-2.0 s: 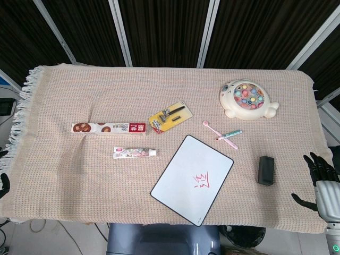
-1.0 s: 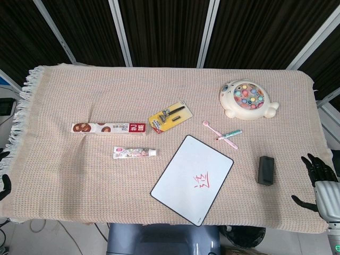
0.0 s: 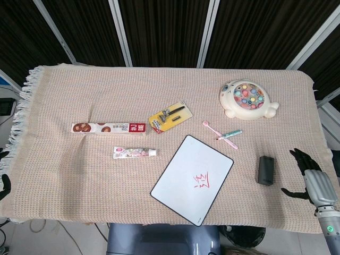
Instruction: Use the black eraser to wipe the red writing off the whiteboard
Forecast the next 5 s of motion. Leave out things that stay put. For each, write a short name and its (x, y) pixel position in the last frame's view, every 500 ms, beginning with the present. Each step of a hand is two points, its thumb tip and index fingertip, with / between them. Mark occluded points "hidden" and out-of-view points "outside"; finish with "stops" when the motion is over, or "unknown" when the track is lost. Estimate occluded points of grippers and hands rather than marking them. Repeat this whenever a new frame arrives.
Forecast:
black eraser: (266, 171) (266, 171) (266, 171) (265, 170) (264, 170) (265, 171) (265, 171) (265, 171) (265, 171) (263, 170) (249, 167)
right robot hand: (282, 189)/(290, 151) (277, 177)/(275, 141) (278, 178)/(270, 145) (276, 179)/(264, 150) (270, 181)/(257, 158) (271, 180)/(259, 161) (270, 179)/(261, 162) (270, 179)/(259, 162) (270, 179)/(259, 162) (267, 178)/(257, 162) (252, 175)/(243, 159)

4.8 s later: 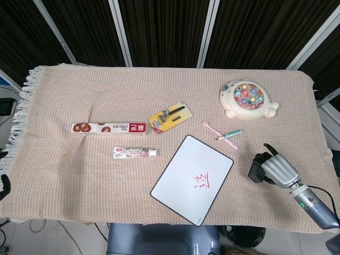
black eraser: (259, 168) (233, 165) (209, 164) (200, 169) (197, 172) (198, 175) (207, 176) (211, 174) (206, 174) (210, 179) (214, 176)
right robot hand: (263, 177)/(254, 160) (236, 173)/(225, 158) (212, 172)/(199, 158) (202, 178)/(189, 166) (198, 181)/(185, 172) (200, 184)/(186, 176) (209, 184)/(195, 176) (213, 182)/(199, 173) (208, 182)/(194, 173) (211, 187)/(197, 178) (216, 184)/(202, 174)

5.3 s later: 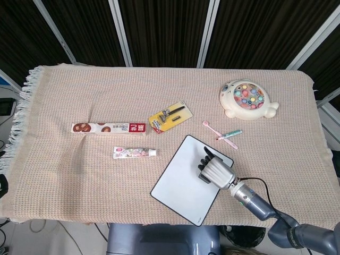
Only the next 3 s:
black eraser: (211, 169) (236, 161) (262, 163) (266, 169) (262, 174) stops
right robot hand: (213, 177)/(199, 166) (239, 168)/(225, 156) (264, 170)/(252, 154) (267, 177)/(257, 157) (264, 183)/(253, 159) (270, 178)/(258, 143) (279, 182)/(281, 144)

